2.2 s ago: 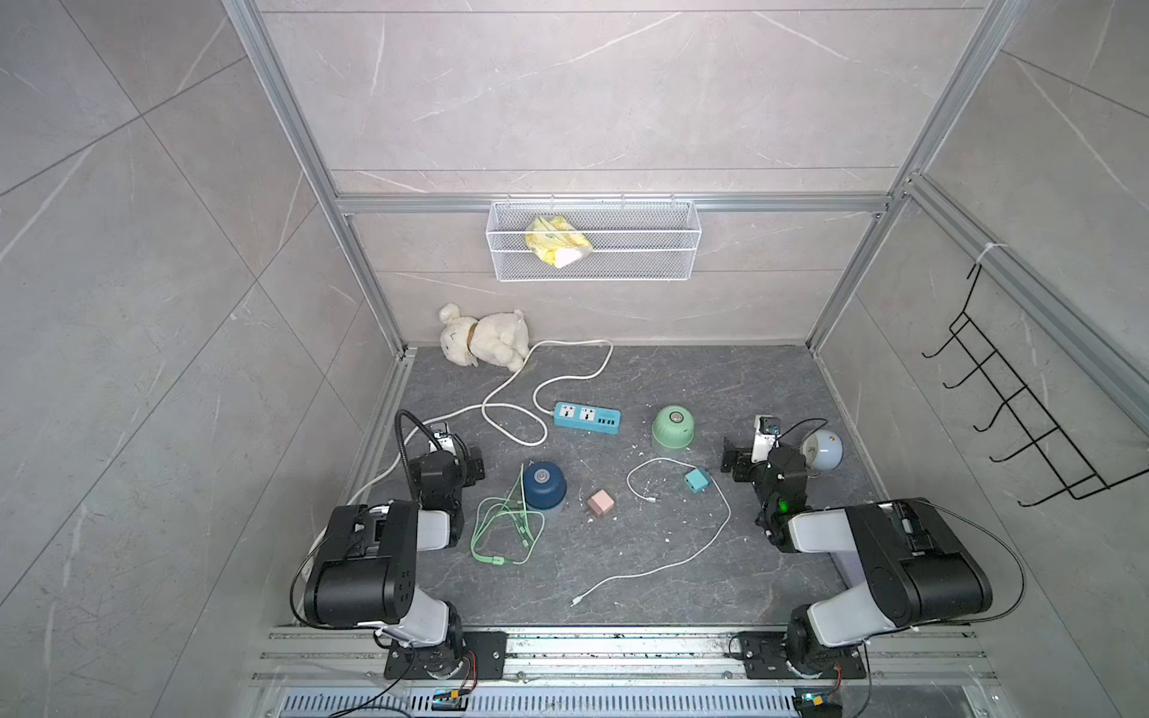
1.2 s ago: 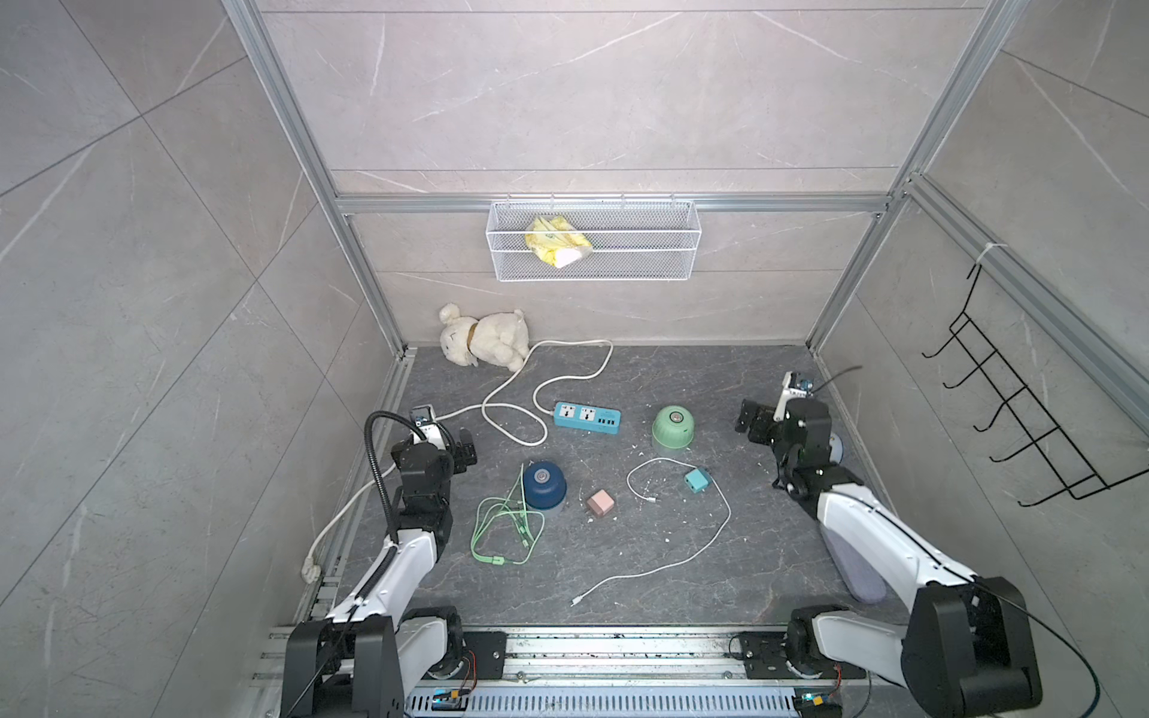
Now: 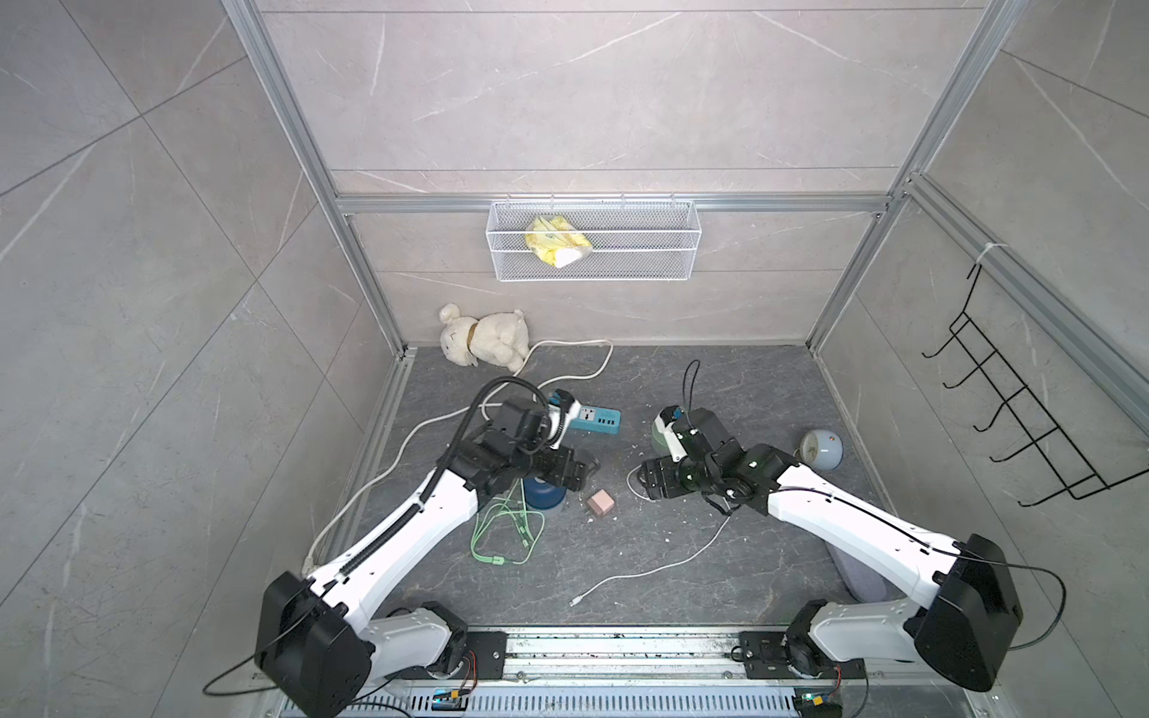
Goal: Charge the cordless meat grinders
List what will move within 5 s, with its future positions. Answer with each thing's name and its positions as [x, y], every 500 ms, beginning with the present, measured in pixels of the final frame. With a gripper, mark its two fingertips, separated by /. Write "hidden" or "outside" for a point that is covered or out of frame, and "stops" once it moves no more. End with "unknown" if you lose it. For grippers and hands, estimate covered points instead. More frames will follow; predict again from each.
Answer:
pink charger cube: [601, 503] hidden hidden hidden hidden [640, 488] [649, 488] [663, 477] [677, 466] [688, 457] [691, 454]
robot's left gripper: [557, 447]/[595, 463] [597, 500]/[628, 533] [590, 494]/[615, 520] [594, 504]/[607, 517] [611, 492]/[621, 508] [638, 480]/[646, 498] [641, 486]/[648, 504] [642, 485]/[649, 502] [590, 413]/[609, 442] [594, 392]/[601, 420] [585, 400]/[588, 428]
robot's right gripper: [639, 478]/[675, 468] [696, 448]/[737, 454] [703, 458]/[743, 467] [704, 460]/[745, 469] [679, 473]/[707, 482] [640, 486]/[661, 491] [639, 484]/[651, 487] [638, 484]/[647, 486] [674, 455]/[683, 459] [686, 448]/[696, 451] [689, 446]/[699, 450]

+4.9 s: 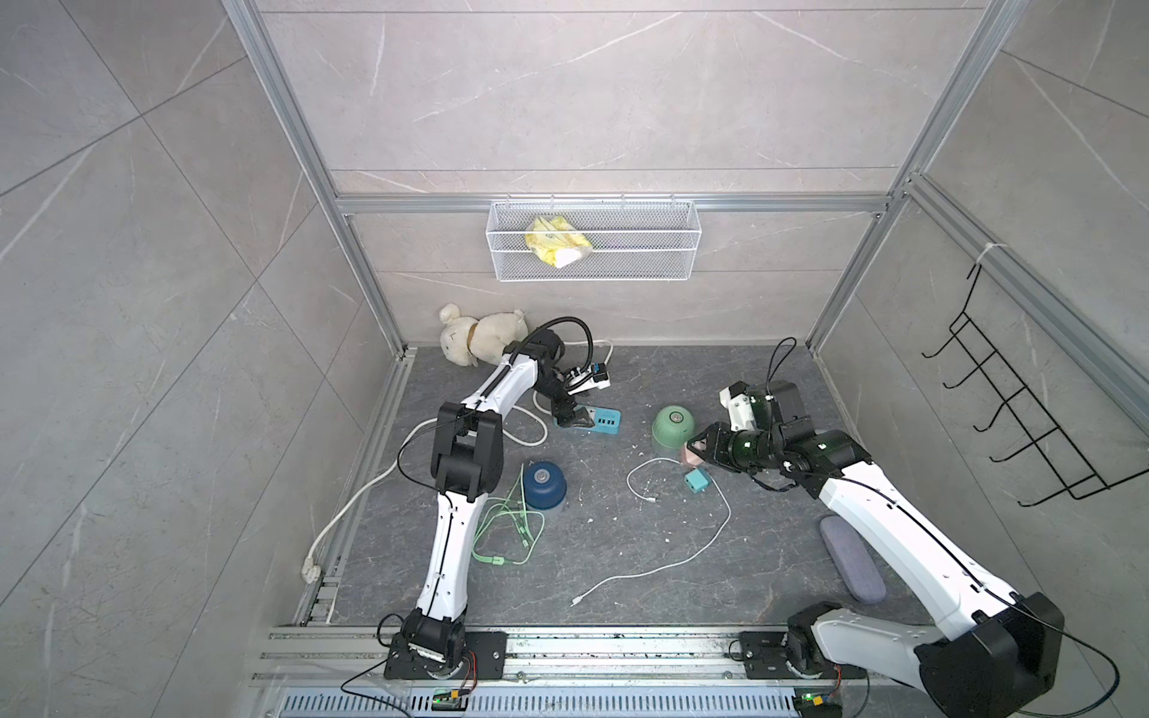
pink charger cube: [691, 454] [690, 455] [691, 458] [693, 462] [659, 460] [617, 456] [596, 454] stops
blue power strip: [587, 418] [591, 426] [594, 443] [597, 467] stops
robot's left gripper: [589, 396]/[592, 424] [576, 412]/[578, 434] [575, 449]/[571, 465] [587, 459]/[578, 482] [593, 414]/[586, 455] [499, 362]/[544, 377] [447, 443]/[492, 421] [438, 450]/[483, 426] stops
robot's right gripper: [689, 445]/[699, 449] [686, 448]/[696, 452] [685, 447]/[695, 451] [687, 451]/[697, 454] [679, 444]/[688, 441] [613, 450]/[616, 440] [587, 460]/[589, 449] stops

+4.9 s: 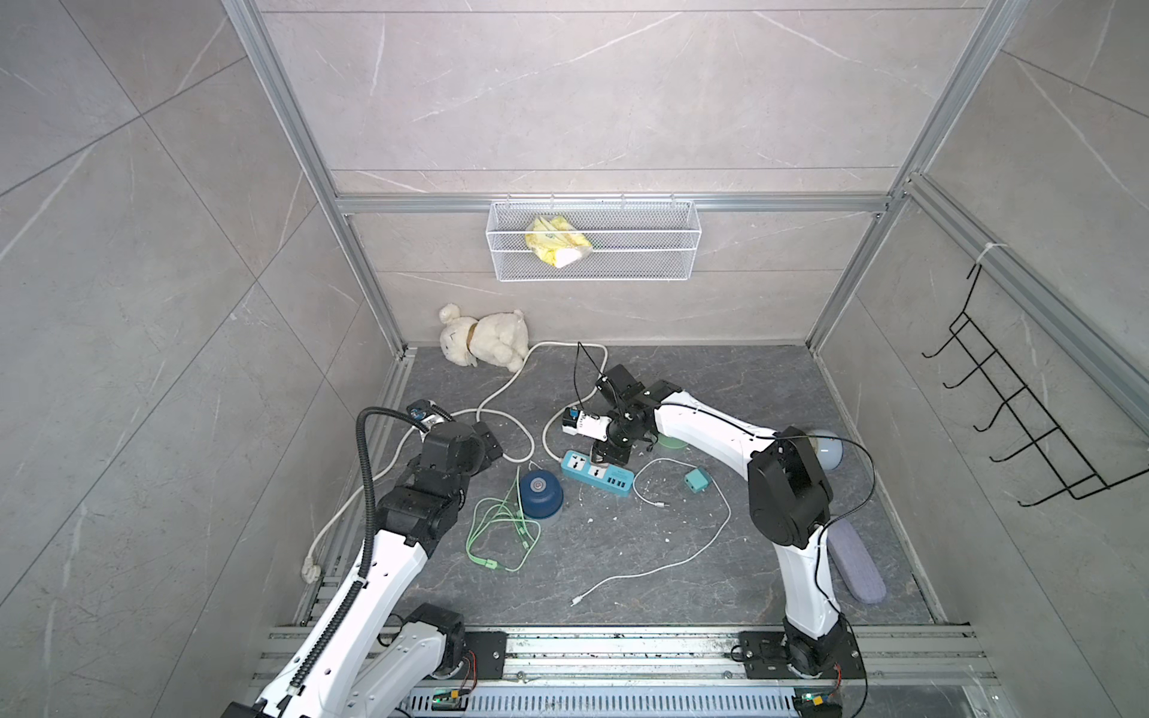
robot's left gripper: [439, 453]/[483, 428] [440, 454]/[484, 429] [443, 454]/[486, 429] [439, 453]/[482, 427] [455, 439]/[501, 423] [469, 430]/[513, 417] [487, 444]/[525, 428] [492, 438]/[529, 423] [509, 429]/[544, 420] [608, 455]/[631, 447] [623, 455]/[635, 445]
robot's right gripper: [595, 461]/[598, 451] [596, 462]/[599, 452] [596, 465]/[599, 454] [590, 470]/[599, 443] [631, 444]/[655, 426] [659, 513]/[681, 499] [652, 513]/[668, 499] [659, 511]/[668, 503] [661, 488]/[664, 486] [647, 474]/[650, 473] [638, 482]/[640, 481]

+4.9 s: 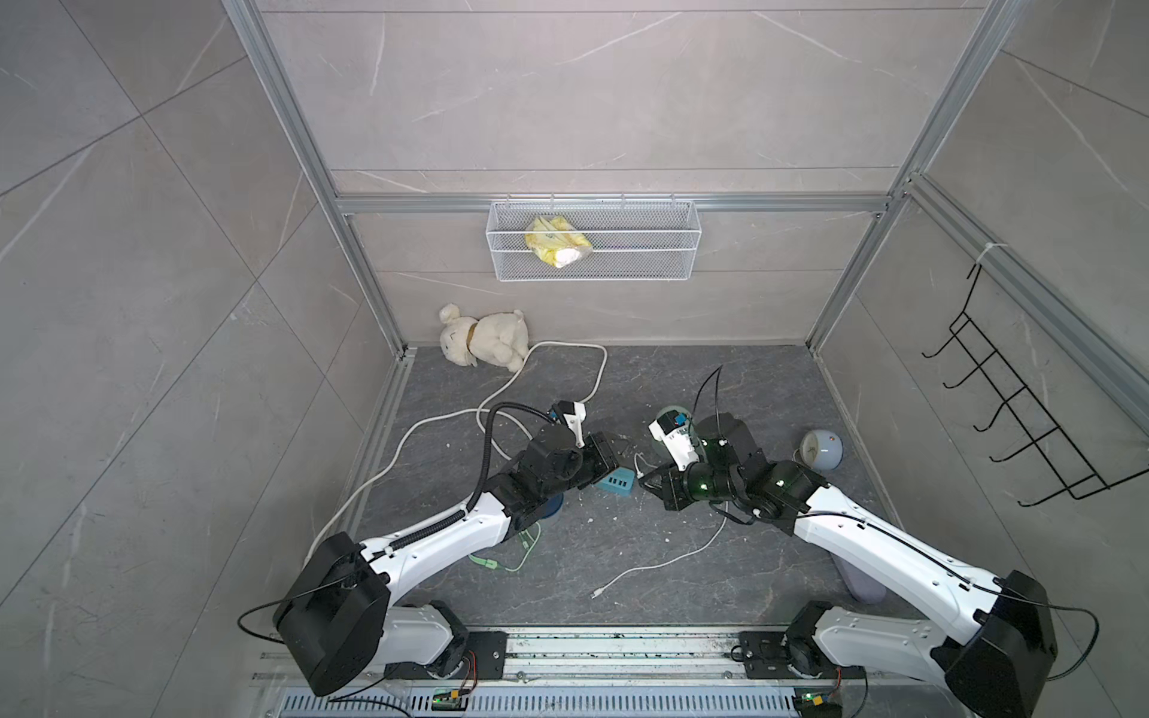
white USB cable: [675, 517] [673, 517] [673, 515] [671, 513] [671, 513] [670, 513] [664, 513] [657, 513] stops
robot's left gripper: [620, 451]/[634, 441] [634, 459]/[639, 454] [641, 448]/[641, 448] [650, 469]/[650, 469] [654, 462]/[654, 463] [652, 458]/[661, 474] [622, 461]/[633, 490] [633, 477]/[638, 495] [639, 484]/[639, 487] [640, 485]/[640, 486] [643, 493]/[643, 494]
robot's right gripper: [640, 482]/[643, 481] [636, 484]/[638, 483] [634, 487]/[654, 478] [656, 440]/[672, 458] [655, 444]/[663, 462] [653, 447]/[653, 449] [659, 435]/[659, 436] [654, 436]/[654, 437] [654, 433]/[654, 434] [653, 444]/[660, 452] [641, 491]/[647, 484]

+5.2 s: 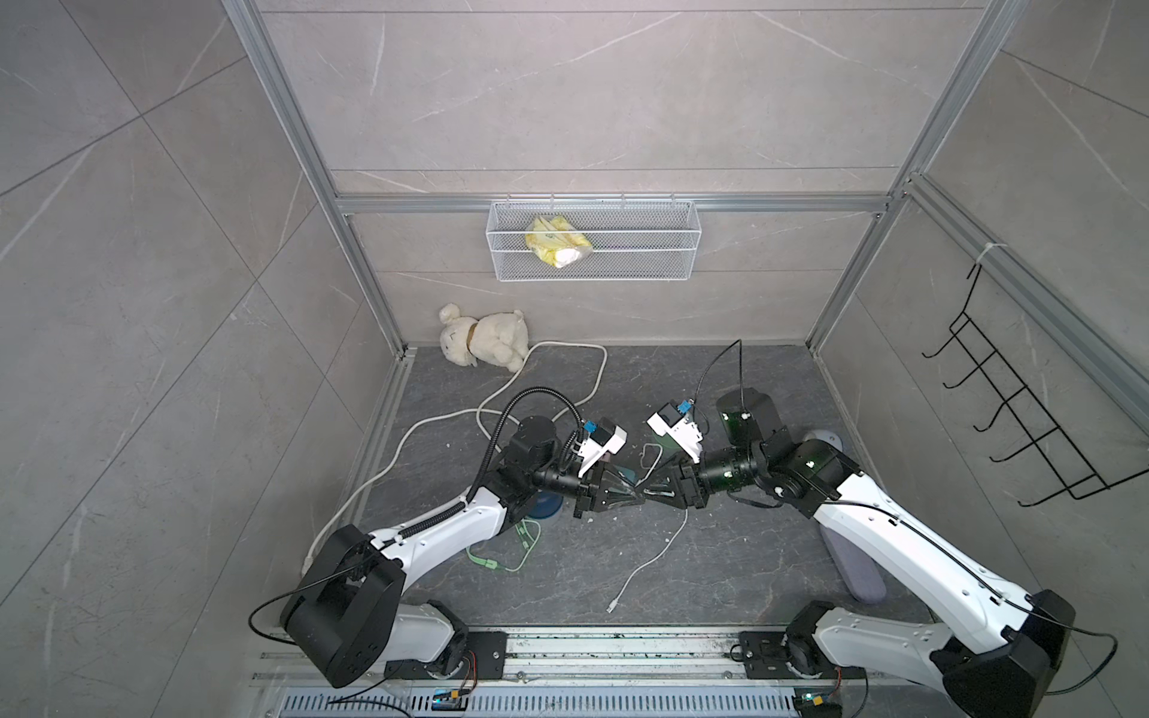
robot's left gripper: [644, 499]/[644, 500] [646, 506]/[646, 507] [607, 477]/[619, 506] [482, 455]/[516, 448] [466, 467]/[497, 451] [460, 471]/[491, 454] stops
robot's right gripper: [636, 492]/[642, 484] [637, 488]/[638, 487] [633, 472]/[634, 470] [610, 448]/[612, 446] stops

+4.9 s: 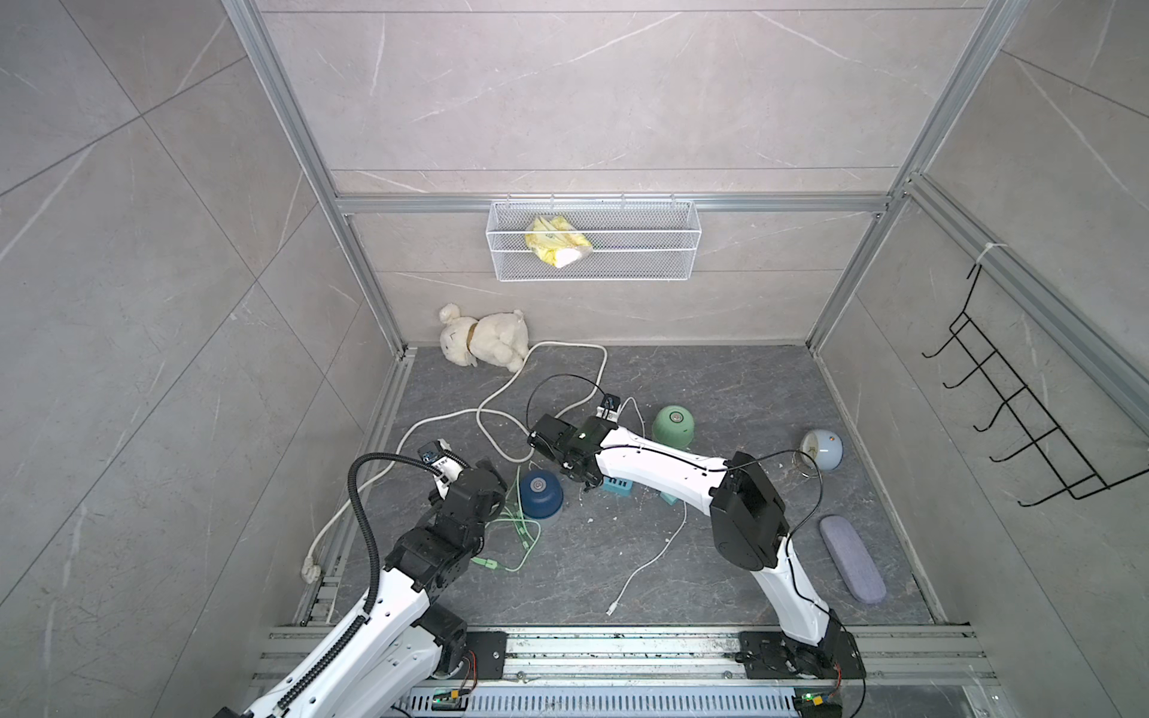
white USB cable: [646, 499] [646, 500] [646, 500] [646, 501] [651, 502] [655, 504] [664, 510] [672, 515] stops
robot's left gripper: [456, 478]/[485, 460] [456, 478]/[485, 460] [456, 478]/[485, 460] [456, 478]/[485, 460] [457, 479]/[486, 460] [481, 447]/[520, 433] [554, 417]/[594, 409] [546, 439]/[579, 424] [544, 458]/[566, 443] [537, 471]/[553, 457] [556, 460]/[557, 459]
robot's right gripper: [604, 445]/[607, 445] [605, 446]/[608, 447] [606, 448]/[609, 449] [606, 448]/[608, 449] [605, 444]/[607, 446] [643, 424]/[646, 424] [705, 412]/[708, 412] [709, 424]/[712, 425] stops

